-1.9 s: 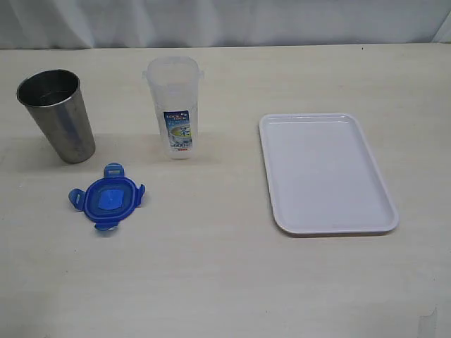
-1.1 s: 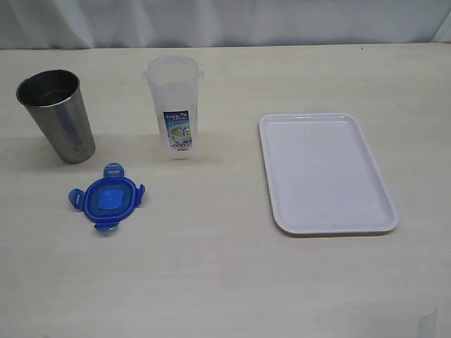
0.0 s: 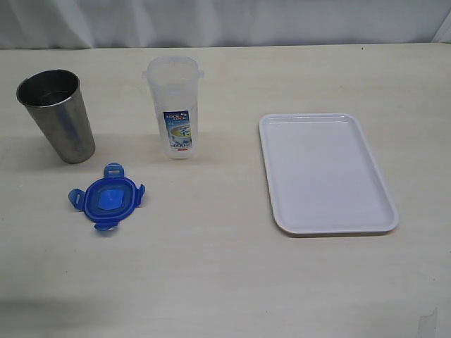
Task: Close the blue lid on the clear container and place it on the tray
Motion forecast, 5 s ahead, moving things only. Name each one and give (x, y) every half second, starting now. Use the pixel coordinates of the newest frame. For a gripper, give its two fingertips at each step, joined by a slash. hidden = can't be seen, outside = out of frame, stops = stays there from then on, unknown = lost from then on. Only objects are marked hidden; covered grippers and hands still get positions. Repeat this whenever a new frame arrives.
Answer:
stainless steel cup: (59, 116) (59, 116) (59, 116) (59, 116) (59, 116) (59, 116) (59, 116) (59, 116) (59, 116) (61, 115) (67, 91)
robot's left gripper: outside outside/(44, 115) (9, 109)/(75, 127) (27, 111)/(87, 126) (29, 93)/(88, 107) (35, 104)/(92, 117) (35, 92)/(93, 106) (36, 90)/(93, 103) (37, 90)/(94, 104) (45, 91)/(89, 103) (54, 89)/(96, 100)

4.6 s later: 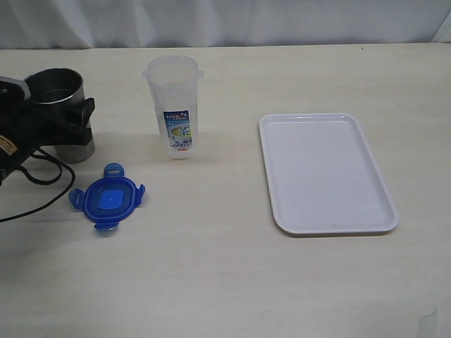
stainless steel cup: (62, 115) (68, 85) (74, 55) (92, 33) (127, 23) (146, 30) (151, 27) (151, 25) stops
robot's left gripper: (47, 91)/(91, 103) (59, 86)/(101, 98) (60, 32)/(103, 44) outside/(113, 10) outside/(154, 6) outside/(177, 22) outside/(186, 21) outside/(181, 23) outside/(183, 28) outside/(185, 28) outside/(185, 28)

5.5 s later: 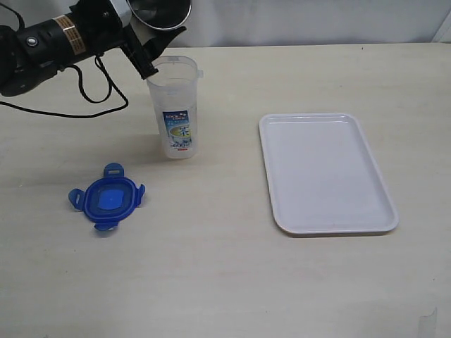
stainless steel cup: (150, 23) (151, 22) (151, 22) (151, 21) (151, 19) (151, 18) (151, 18) (151, 21) (150, 23) (149, 25) (147, 32)

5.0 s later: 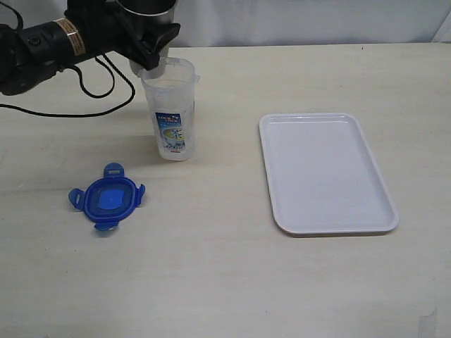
stainless steel cup: (147, 32) (118, 20) (63, 20) (74, 33) (85, 47) (90, 42) (93, 51) (95, 53) (94, 52) stops
robot's left gripper: outside/(178, 26) outside/(142, 1) outside (55, 13)/(97, 19) (65, 12)/(104, 17) (74, 21)/(112, 27) (77, 29)/(114, 35) (81, 31)/(118, 39) (77, 32)/(114, 38) (74, 33)/(111, 38) (77, 33)/(114, 40)

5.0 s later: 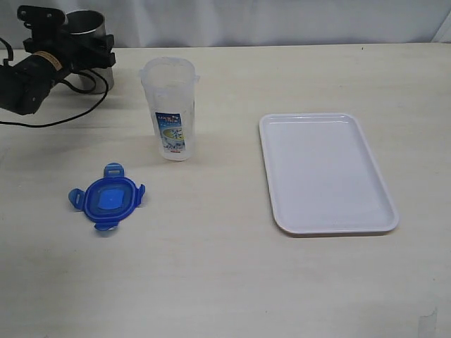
robot's left gripper: (77, 33)/(114, 40) (75, 39)/(117, 47) (71, 46)/(116, 54) (70, 59)/(115, 66) (57, 59)/(106, 68) (27, 38)/(84, 50) outside/(44, 90) outside/(48, 124) (16, 144)/(54, 142) (54, 170)/(77, 167) (68, 196)/(90, 194)

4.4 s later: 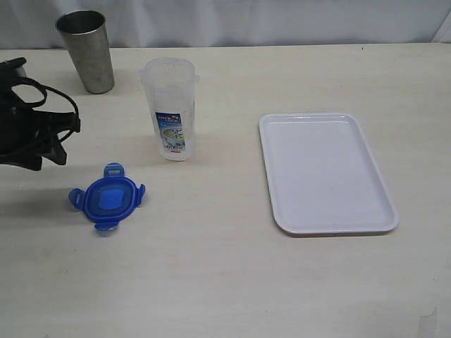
blue lid: (109, 199) (109, 199) (109, 199) (109, 199) (109, 199) (108, 199) (100, 199) (94, 194) (96, 112) (97, 30) hidden
robot's left gripper: (45, 165)/(69, 160) (68, 194)/(90, 192) (69, 203)/(90, 201) (70, 203)/(92, 201) (76, 202)/(88, 201) (81, 194)/(85, 194) (76, 193)/(78, 193) (72, 184)/(74, 184) (63, 106)/(65, 107) (69, 14)/(71, 15) outside

